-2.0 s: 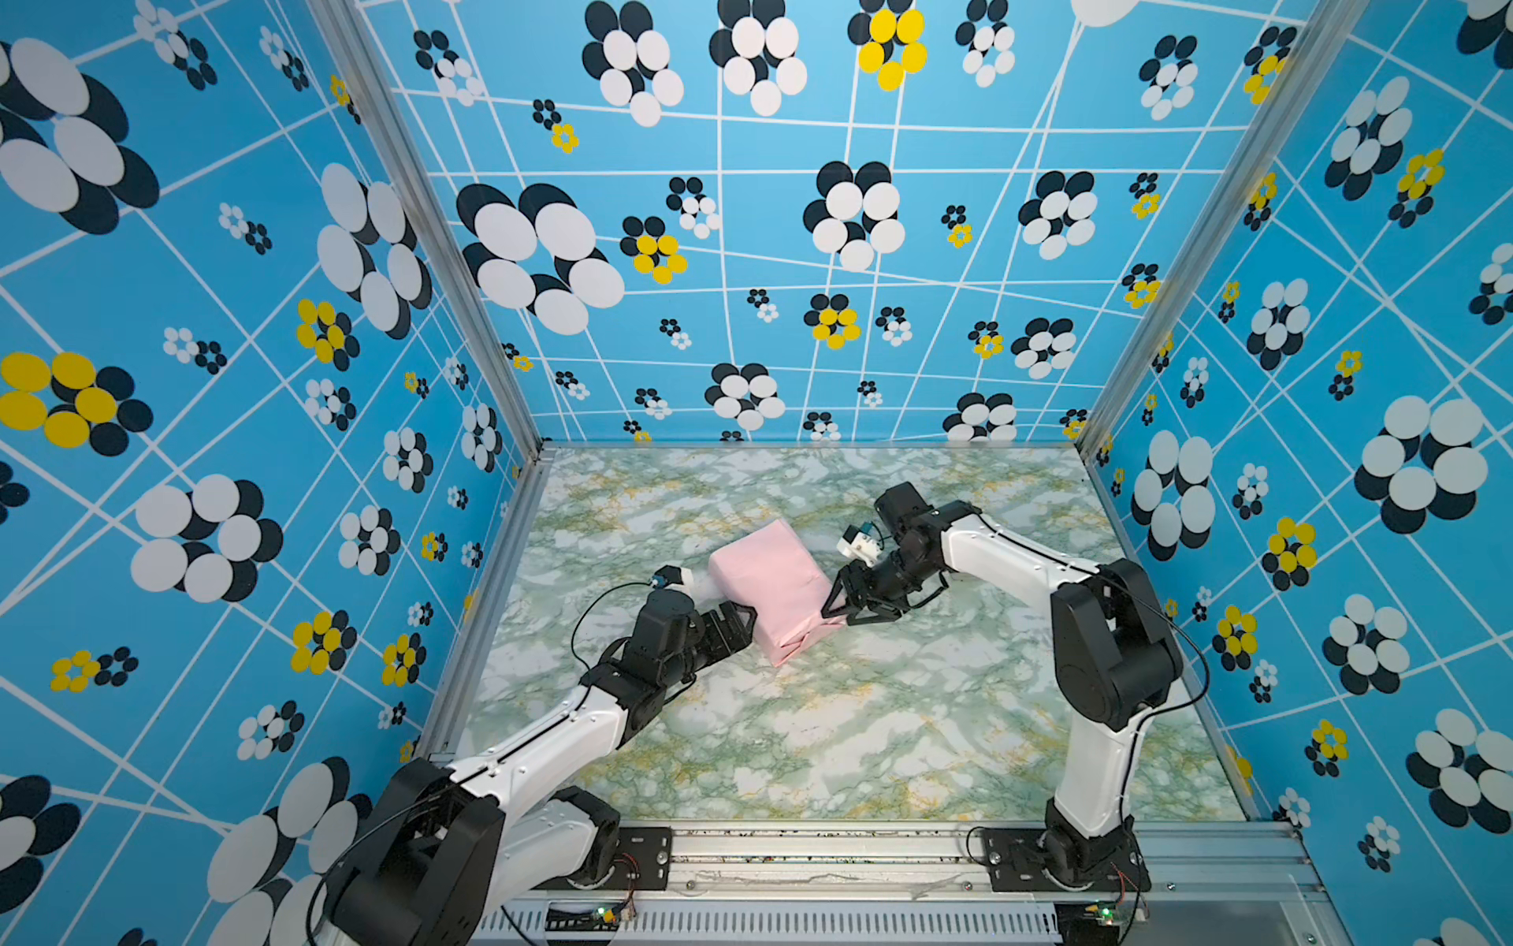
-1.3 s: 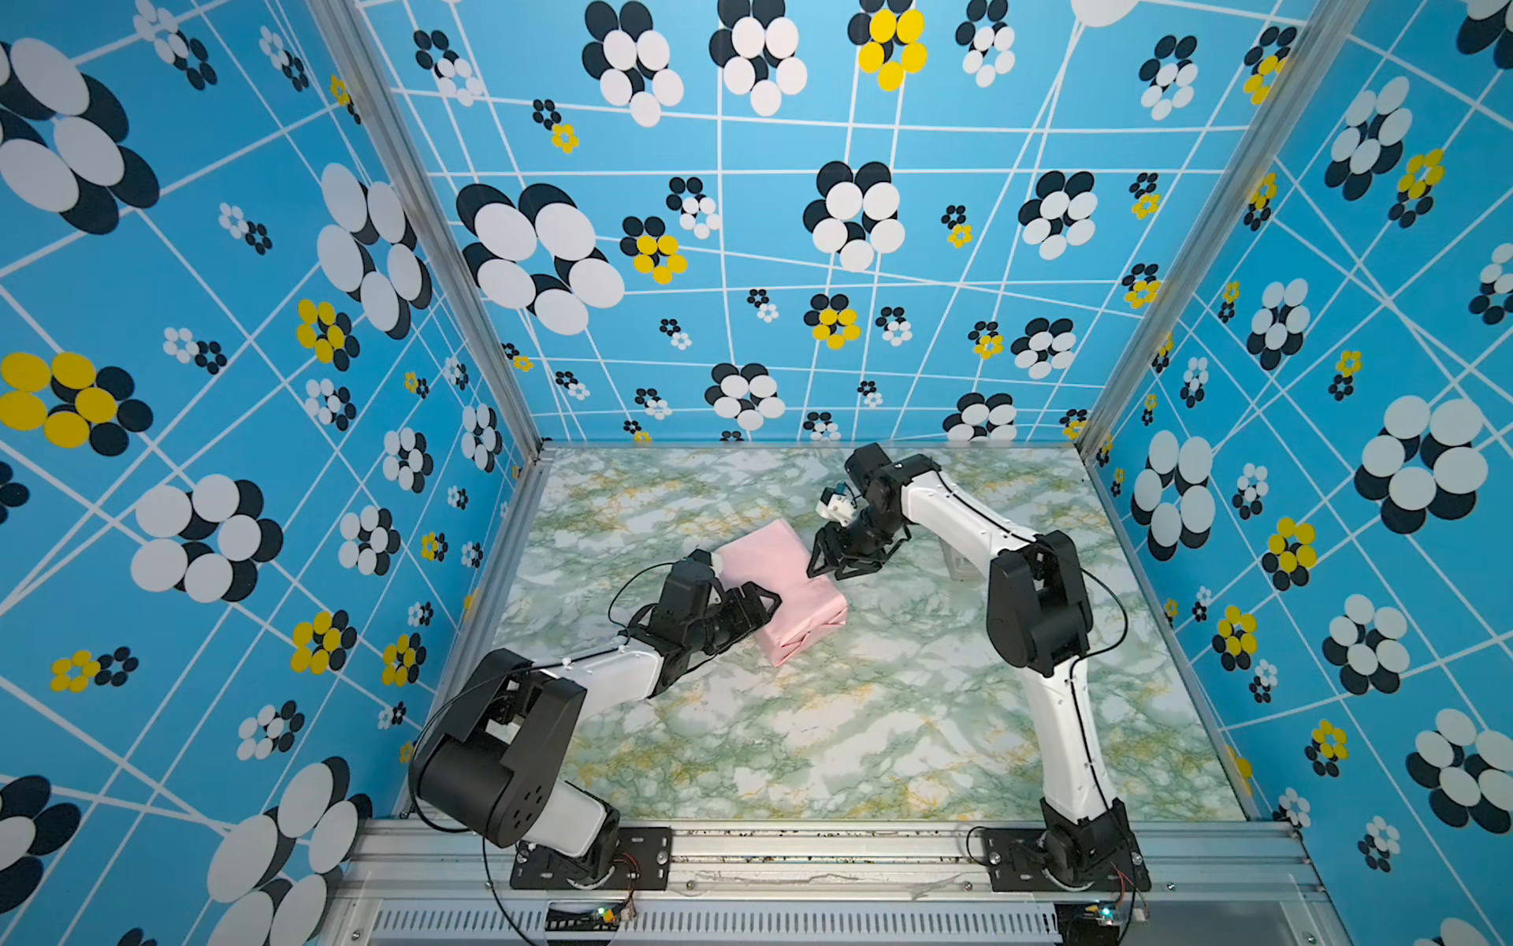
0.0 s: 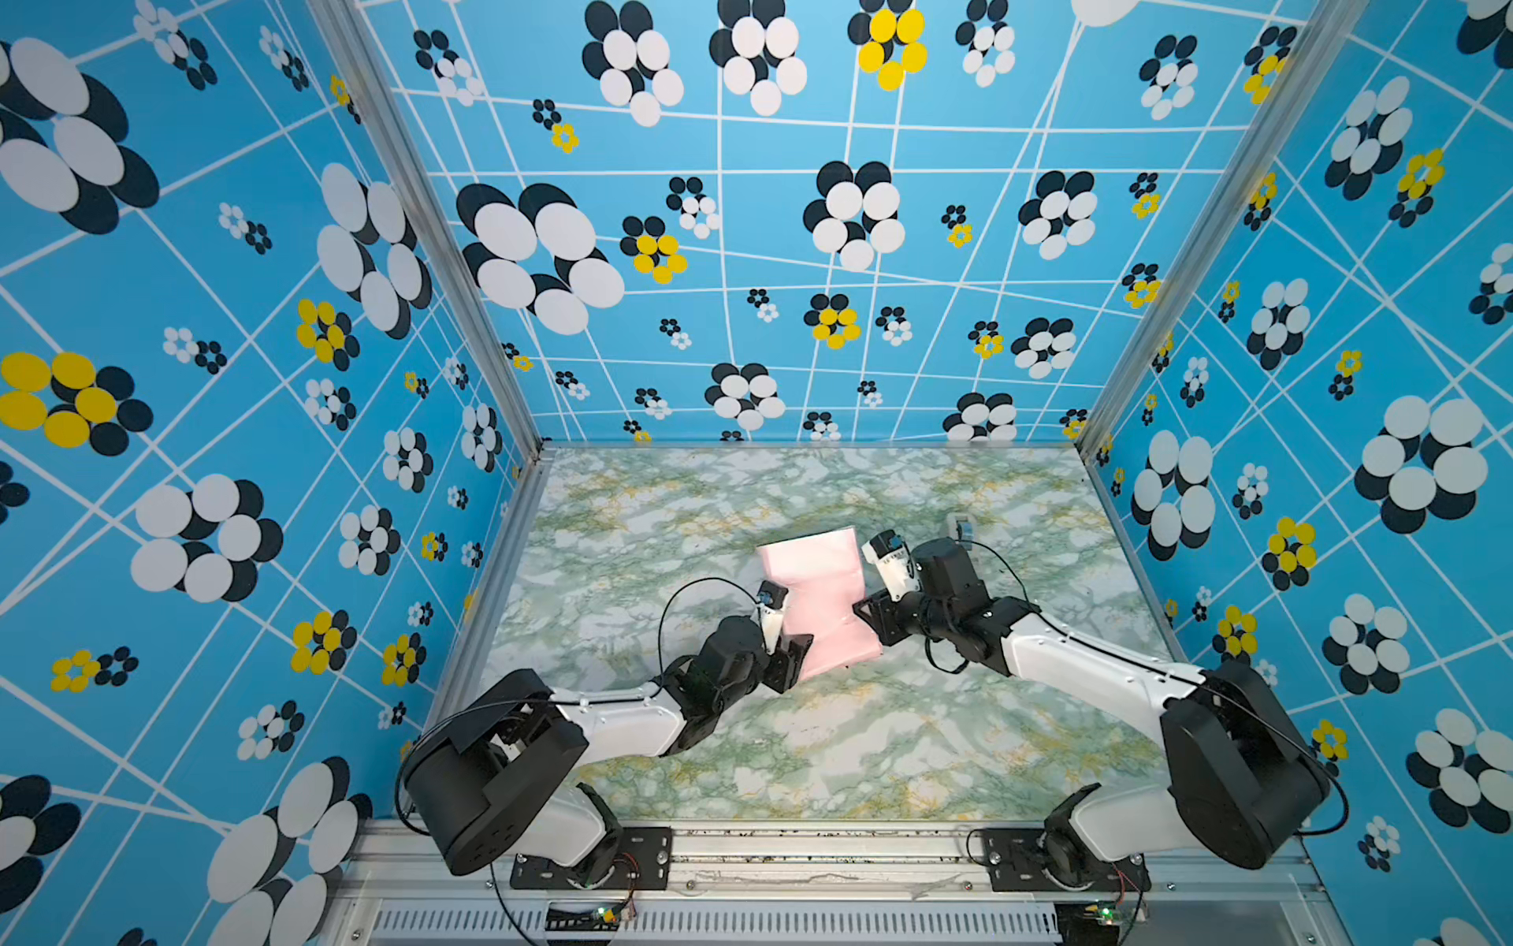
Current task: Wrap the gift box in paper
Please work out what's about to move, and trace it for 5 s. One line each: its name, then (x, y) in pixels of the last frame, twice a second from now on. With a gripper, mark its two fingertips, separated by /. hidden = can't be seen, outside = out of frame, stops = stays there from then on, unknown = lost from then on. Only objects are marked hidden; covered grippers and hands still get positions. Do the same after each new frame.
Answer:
gift box in pink paper: (823, 603) (835, 623) (836, 639) stops
robot's left gripper: (783, 623)/(813, 639) (789, 644)/(822, 672) (763, 648)/(809, 682) (782, 643)/(829, 678) (772, 620)/(820, 646) (766, 620)/(809, 636) stops
robot's right gripper: (853, 610)/(860, 606) (869, 654)/(878, 646) (877, 664)/(909, 640) (868, 672)/(898, 648) (852, 632)/(879, 609) (854, 631)/(883, 613) (858, 628)/(888, 614) (859, 644)/(889, 625) (865, 623)/(895, 613) (878, 628)/(896, 622) (874, 628)/(880, 626)

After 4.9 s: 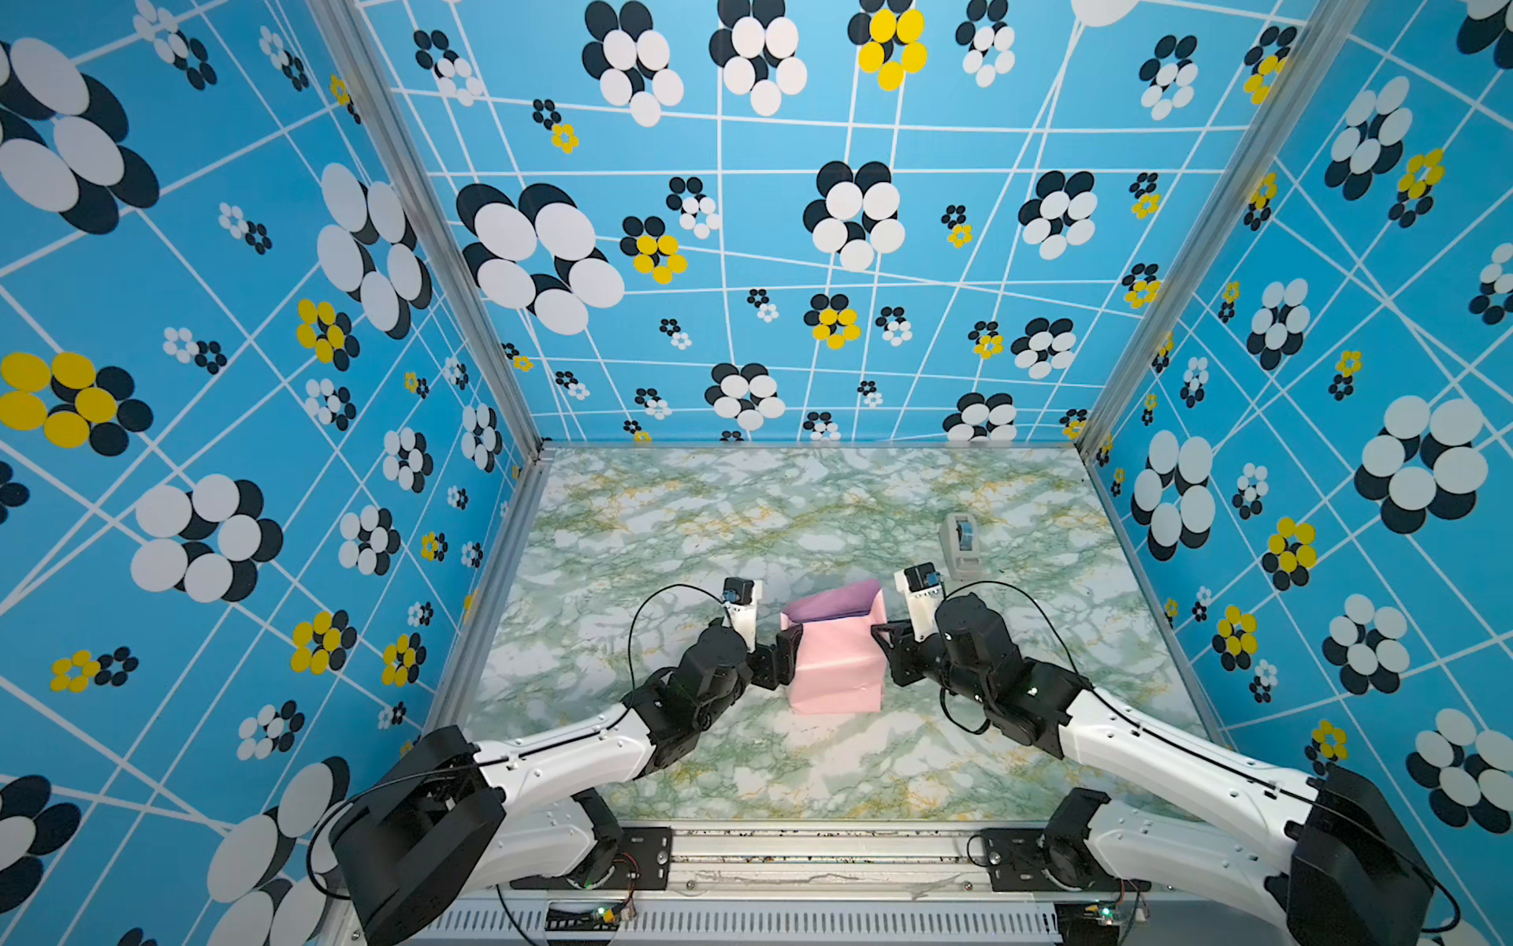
robot's right gripper: (873, 630)/(880, 627) (873, 623)/(874, 623) (871, 620)/(872, 620) (870, 616)/(871, 615) (865, 600)/(868, 599) (868, 589)/(885, 585) (882, 597)/(898, 598) (865, 617)/(882, 617) (848, 618)/(868, 617) stops

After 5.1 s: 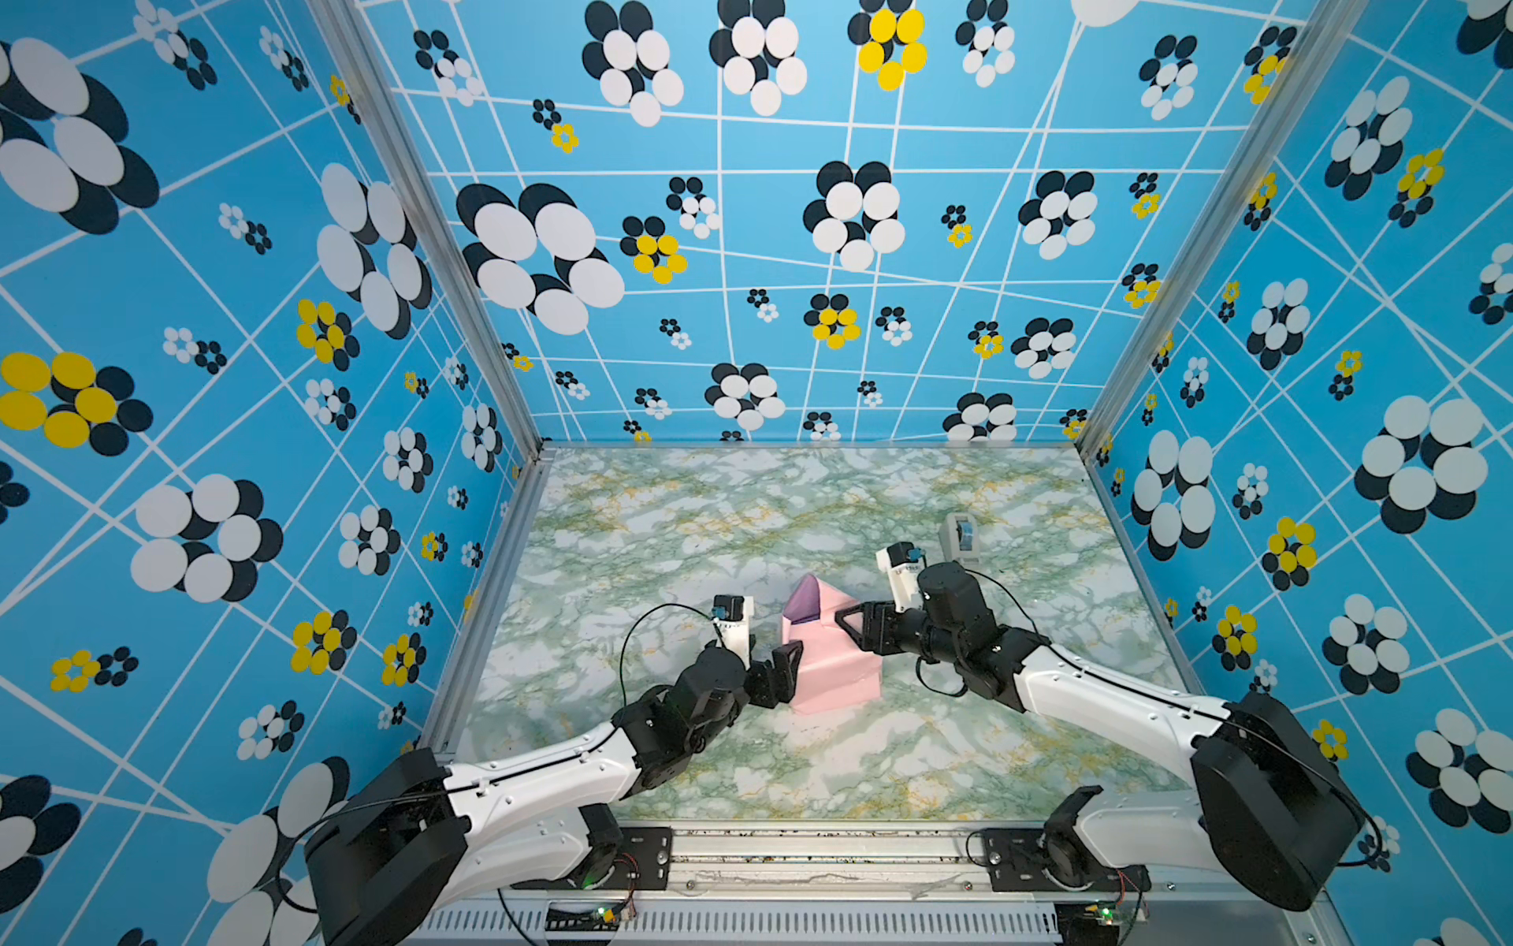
robot's left gripper: (756, 638)/(800, 645) (751, 619)/(783, 623) (771, 612)/(782, 614) (776, 606)/(779, 607) (725, 593)/(759, 597) (726, 631)/(758, 631) (753, 628)/(783, 629) (760, 618)/(789, 623) (795, 605)/(816, 618) (811, 613)/(822, 624) (826, 614)/(827, 615)

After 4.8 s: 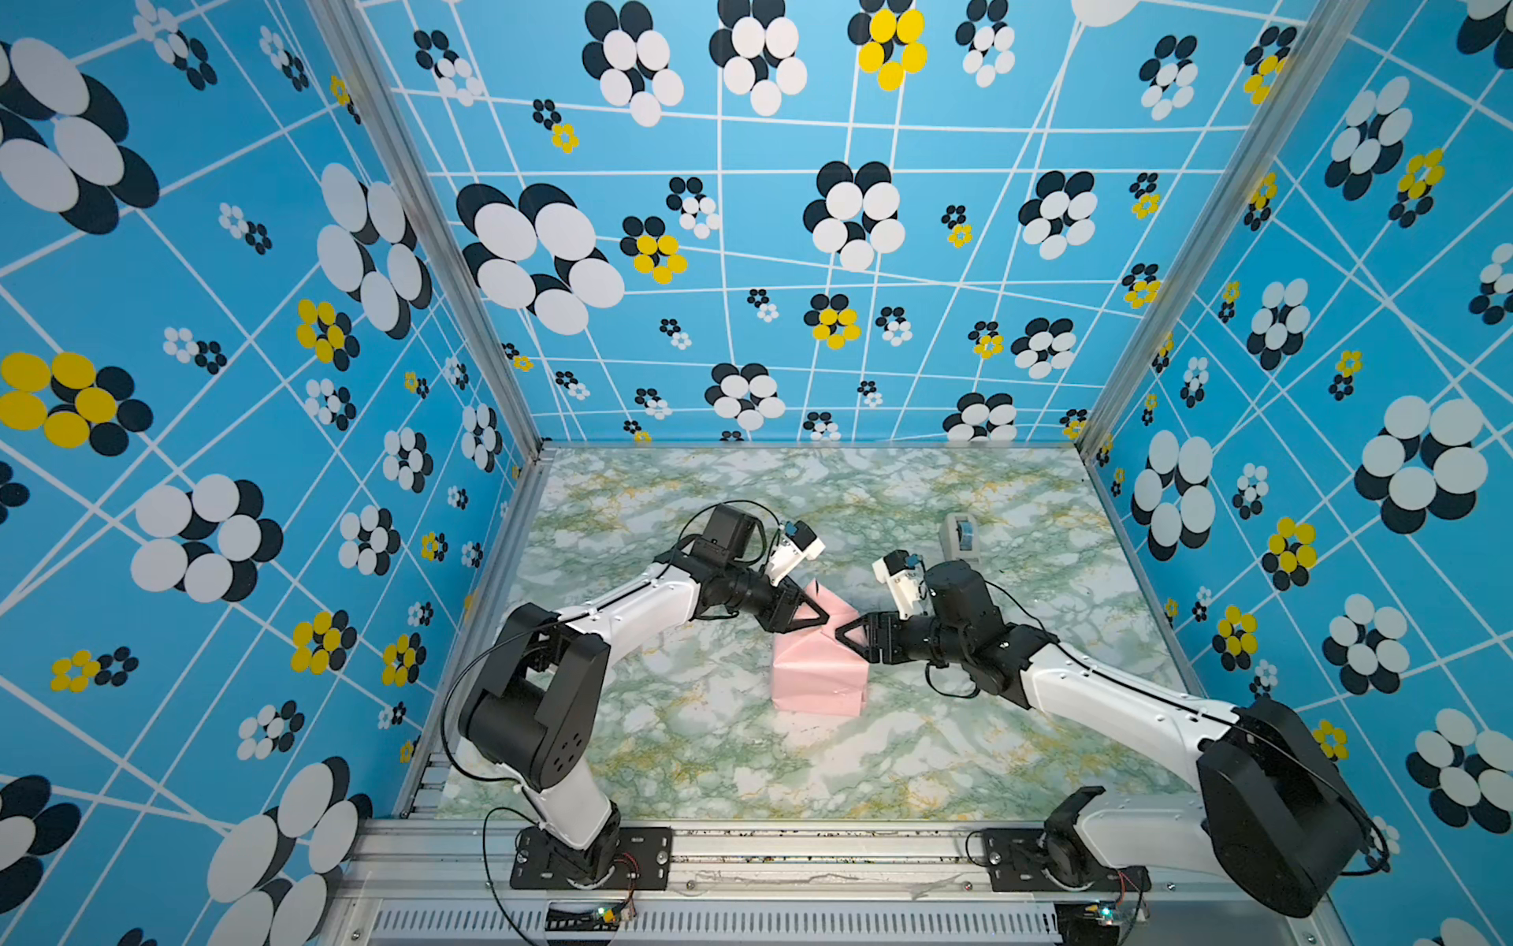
robot's left gripper: (820, 611)/(828, 619) (826, 611)/(830, 617) (829, 609)/(829, 609) (809, 602)/(821, 618) (793, 613)/(803, 623) (795, 618)/(799, 621) (797, 628)/(798, 628) (783, 633)/(785, 634) (779, 632)/(779, 632) (782, 629)/(790, 634) (795, 628)/(803, 634)
robot's right gripper: (837, 636)/(859, 634) (835, 637)/(857, 634) (835, 637)/(857, 635) (835, 635)/(862, 630) (834, 630)/(857, 620) (851, 632)/(877, 623) (860, 658)/(889, 672) (826, 621)/(850, 637) (820, 623)/(849, 639) stops

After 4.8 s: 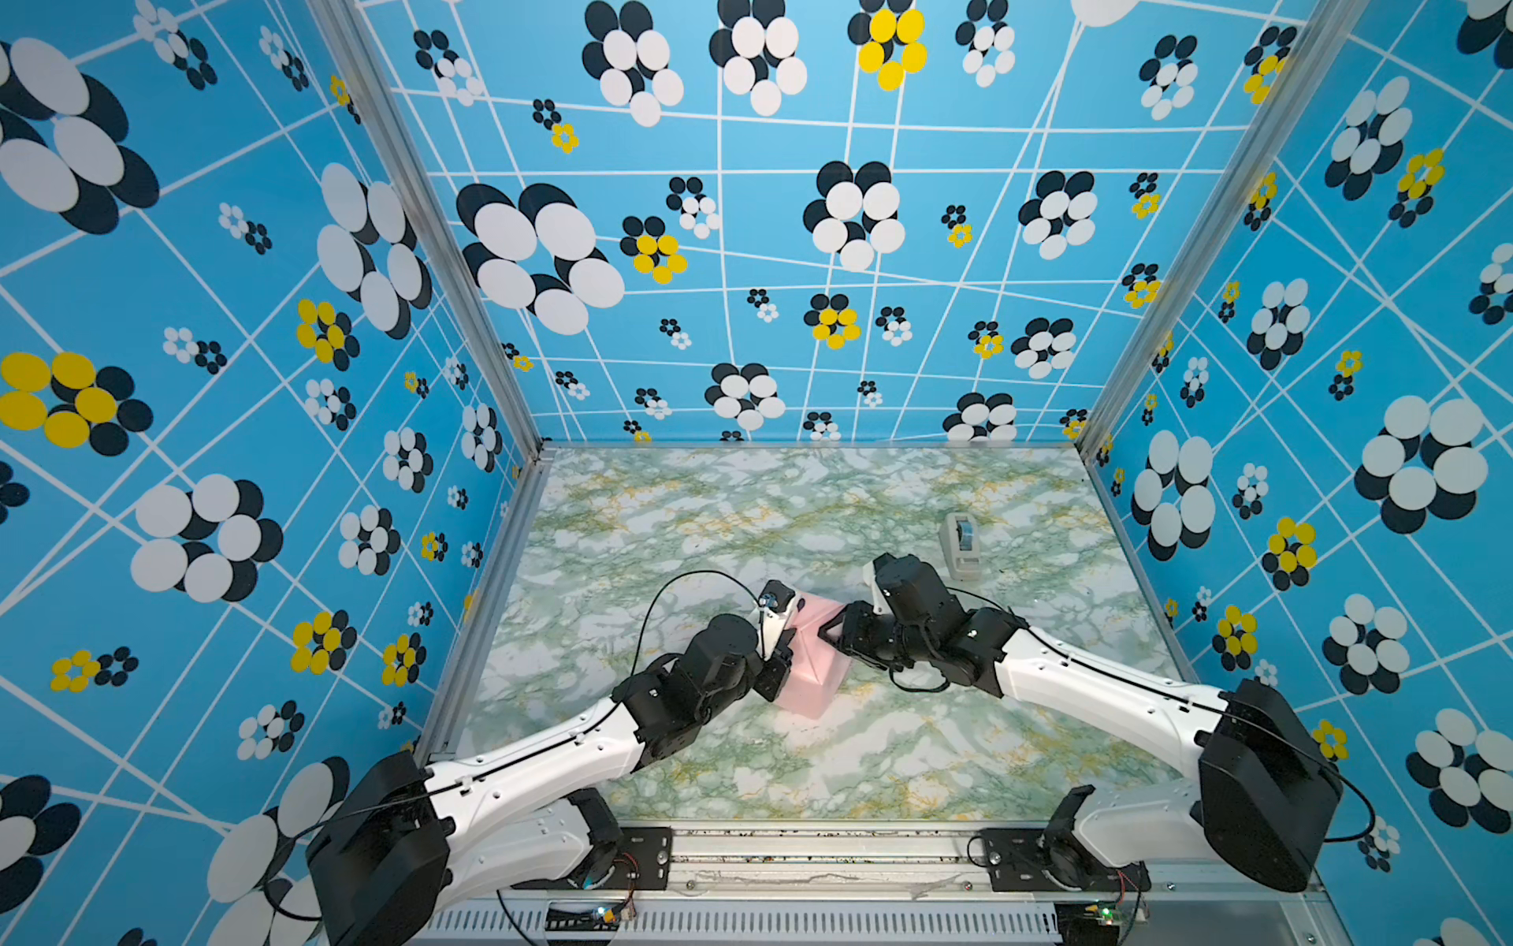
robot's left gripper: (789, 627)/(795, 632) (801, 634)/(809, 641) (806, 632)/(816, 642) (808, 631)/(827, 652) (762, 606)/(802, 622) (780, 629)/(810, 631) (776, 630)/(810, 631) (773, 633)/(806, 625) (789, 637)/(816, 632) stops
robot's right gripper: (820, 633)/(837, 641) (822, 618)/(850, 633) (822, 606)/(853, 626) (823, 634)/(854, 651) (822, 634)/(842, 643) (825, 628)/(843, 637) (831, 634)/(844, 640) (831, 633)/(841, 638) (839, 626)/(857, 633) (972, 546)/(986, 556) (975, 542)/(985, 551)

